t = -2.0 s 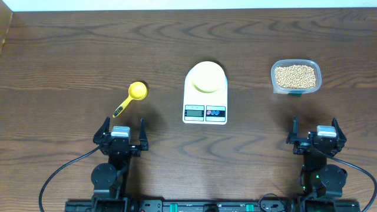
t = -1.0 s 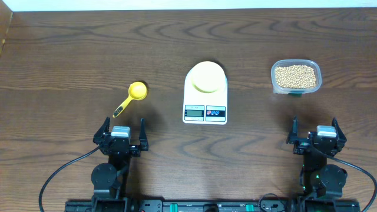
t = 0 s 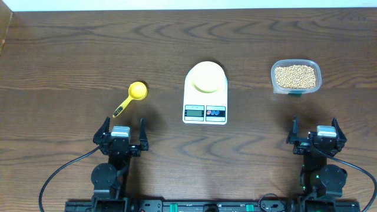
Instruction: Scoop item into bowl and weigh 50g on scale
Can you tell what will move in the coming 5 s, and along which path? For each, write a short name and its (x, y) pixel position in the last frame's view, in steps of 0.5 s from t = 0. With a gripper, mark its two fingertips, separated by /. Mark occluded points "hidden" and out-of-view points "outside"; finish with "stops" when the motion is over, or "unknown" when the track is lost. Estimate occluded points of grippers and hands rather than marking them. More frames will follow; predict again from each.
robot's left gripper: (111, 118)/(142, 120) (110, 118)/(142, 120) (110, 118)/(141, 120) (110, 119)/(142, 121) (112, 120)/(142, 122) (115, 99)/(147, 103) (121, 67)/(150, 75) (117, 64)/(140, 73) (124, 82)/(136, 86) (126, 84)/(136, 87) (130, 85)/(136, 86)

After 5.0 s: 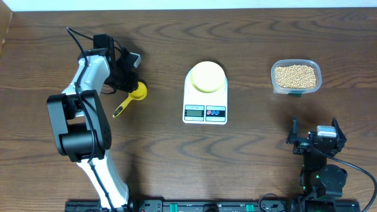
yellow measuring scoop: (132, 97) (132, 97) (135, 95) (119, 48) (120, 51) (125, 69) (131, 70) (136, 64) (151, 58) (153, 59) (152, 63)
robot's left gripper: (130, 85)/(136, 86) (132, 88)/(137, 90) (134, 85)/(135, 85) (109, 37)/(110, 36) (109, 42)/(110, 41) (115, 68)/(116, 67) (120, 71)/(120, 70) (124, 67)/(125, 66) (142, 60)/(143, 59) (143, 60)/(143, 59) (138, 66)/(138, 65)
robot's right gripper: (296, 117)/(332, 119) (296, 117)/(332, 119) (296, 117)/(332, 119) (296, 117)/(332, 119) (296, 117)/(332, 119) (296, 117)/(332, 119) (286, 118)/(321, 115) (264, 123)/(291, 110) (249, 90)/(263, 72) (192, 80)/(198, 64) (174, 71)/(182, 70)

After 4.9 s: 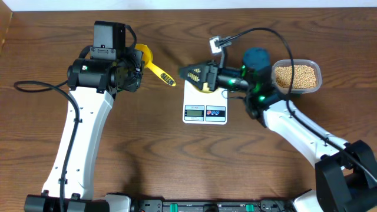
yellow measuring scoop: (152, 62) (153, 64) (161, 67) (161, 67) (163, 68) (201, 65) (253, 68) (269, 72) (270, 70) stops
robot's left gripper: (139, 66)/(139, 65) (142, 71)/(142, 69) (150, 73)/(150, 72) (150, 73)/(150, 71) (150, 79)/(150, 64) (136, 75)/(140, 57) (137, 70)/(149, 58) (165, 89)/(182, 86) (202, 120)/(221, 127) (211, 119)/(227, 129) (208, 111)/(225, 121)
robot's right gripper: (178, 71)/(187, 69) (169, 67)/(175, 68) (168, 68)/(172, 68) (168, 69)/(170, 70) (170, 71)/(170, 71) (207, 66)/(207, 66) (261, 65)/(261, 65) (272, 76)/(272, 76) (272, 72)/(272, 72) stops

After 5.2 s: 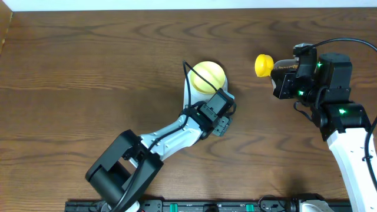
robot's left gripper: (208, 111)/(224, 122) (209, 112)/(225, 122) (210, 112)/(225, 122) (211, 112)/(226, 122) (211, 113)/(226, 123) (212, 102)/(237, 119) (210, 99)/(235, 116) (215, 109)/(237, 125) (211, 114)/(233, 129) (210, 110)/(232, 125) (211, 113)/(233, 128)

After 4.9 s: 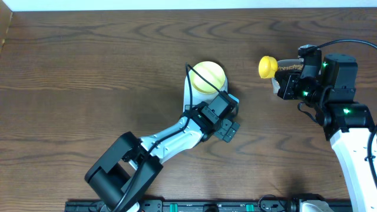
yellow measuring scoop: (274, 71) (274, 72) (274, 72) (274, 73) (274, 73) (274, 73) (274, 74) (274, 75) (273, 77) (271, 80) (271, 81)
robot's left gripper: (211, 113)/(233, 128) (211, 112)/(233, 127) (211, 112)/(233, 127) (211, 112)/(233, 128) (211, 112)/(233, 128) (211, 113)/(233, 129) (211, 114)/(233, 129) (215, 113)/(236, 129) (211, 106)/(236, 124) (203, 101)/(230, 114) (203, 104)/(230, 116)
robot's right gripper: (276, 74)/(276, 74) (276, 74)/(276, 74) (276, 75)/(276, 75) (276, 76)/(276, 76) (276, 75)/(276, 75) (276, 76)/(276, 76) (276, 76)/(276, 76) (276, 76)/(276, 76) (276, 76)/(276, 76) (274, 81)/(274, 81) (274, 84)/(274, 84)

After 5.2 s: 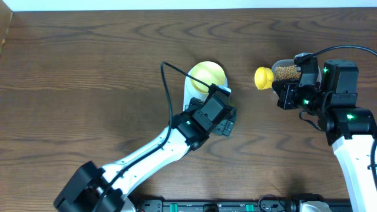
robot's left gripper: (204, 105)/(230, 117) (207, 107)/(231, 120) (211, 112)/(233, 127) (212, 113)/(233, 129) (213, 113)/(233, 129) (213, 111)/(233, 128) (211, 112)/(231, 128) (211, 112)/(232, 129) stops

